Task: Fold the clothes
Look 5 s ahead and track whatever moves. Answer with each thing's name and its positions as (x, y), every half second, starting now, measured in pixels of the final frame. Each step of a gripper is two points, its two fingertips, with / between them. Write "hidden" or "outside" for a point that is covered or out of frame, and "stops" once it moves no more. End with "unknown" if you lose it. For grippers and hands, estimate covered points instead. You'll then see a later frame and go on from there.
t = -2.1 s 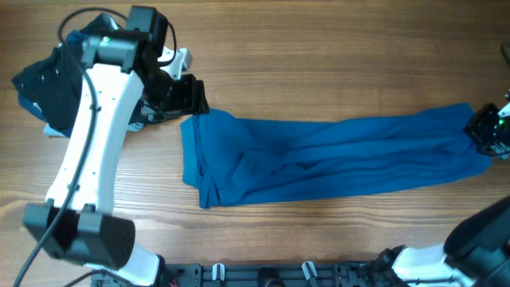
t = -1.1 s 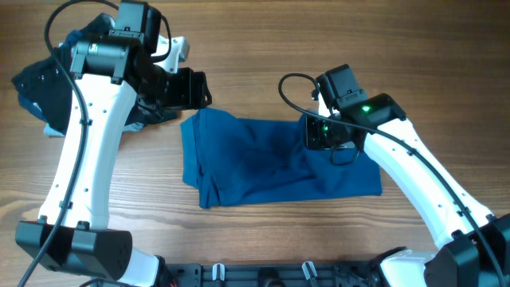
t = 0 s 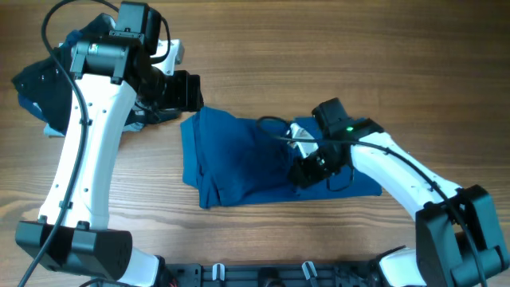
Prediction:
blue shirt: (275, 160) (275, 160) (275, 160) (280, 160) (268, 162) (257, 158) (253, 155) (253, 154) stops
robot's left gripper: (167, 105)/(201, 103) (167, 141)/(202, 136) (180, 173)/(214, 163) (199, 164)/(222, 154) (211, 172)/(211, 171) (221, 125)/(224, 125) (247, 137)/(269, 142) (249, 120)/(251, 121) (304, 173)/(304, 173) (231, 129)/(246, 129) (207, 134)/(228, 132)
robot's right gripper: (286, 181)/(286, 181) (308, 151)/(309, 150) (288, 166)/(290, 165) (287, 163)/(288, 163) (292, 159)/(293, 158) (311, 133)/(313, 132) (312, 134)/(315, 133) (318, 139)/(327, 139) (331, 136)/(341, 137) (311, 142)/(320, 141) (268, 180)/(282, 181)

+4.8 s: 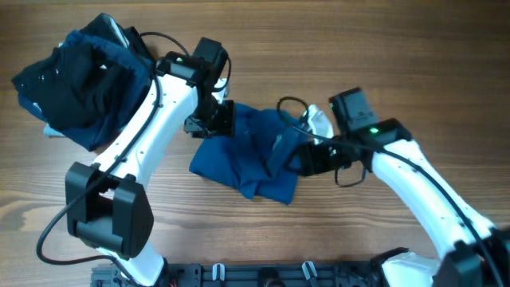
blue shirt: (251, 151) (249, 151) (249, 151) (250, 152) (263, 157) (269, 159) (271, 159) (274, 159) (280, 161) (188, 68) (72, 81)
robot's left gripper: (213, 136)/(233, 135) (199, 133)/(219, 130) (196, 132)/(218, 130) (196, 131)/(219, 129) (195, 129)/(221, 127) (195, 129)/(221, 127) (200, 129)/(229, 126) (227, 148)/(254, 143) (271, 156)/(275, 156) (193, 67)/(196, 66) (42, 93)/(57, 75)
robot's right gripper: (285, 167)/(299, 163) (247, 182)/(266, 187) (242, 173)/(258, 178) (250, 174)/(250, 174) (289, 171)/(294, 172) (307, 161)/(317, 162) (299, 182)/(305, 182) (300, 180)/(307, 181) (300, 180)/(308, 181) (296, 146)/(309, 146) (298, 136)/(310, 135)

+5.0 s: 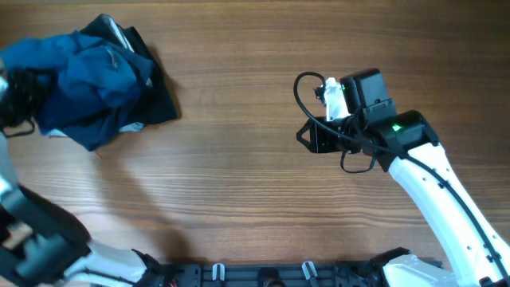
blue shirt: (72, 81) (70, 87) (70, 88) (66, 88) stops
robot's left gripper: (42, 93)/(57, 75) (14, 118)/(32, 86) (60, 92)/(101, 78) (126, 142)/(180, 146) (125, 137)/(180, 140) (125, 137)/(180, 140) (125, 137)/(180, 140) (125, 137)/(180, 140) (125, 137)/(180, 140) (96, 110)/(151, 104) (105, 152)/(153, 149)
robot's right gripper: (298, 136)/(310, 135) (298, 140)/(310, 138) (291, 117)/(312, 113) (310, 105)/(352, 86) (311, 100)/(347, 107) (387, 90)/(427, 104) (386, 151)/(412, 170) (379, 152)/(403, 171) stops

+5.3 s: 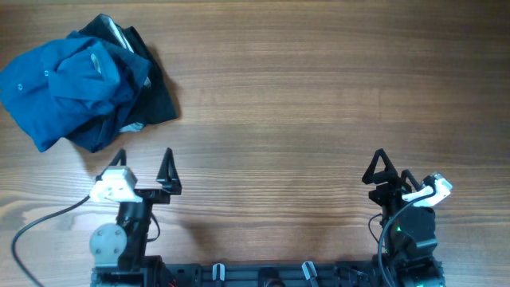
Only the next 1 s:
robot's left gripper: (124, 149)/(167, 148) (135, 153)/(174, 151) (135, 153)/(174, 151)

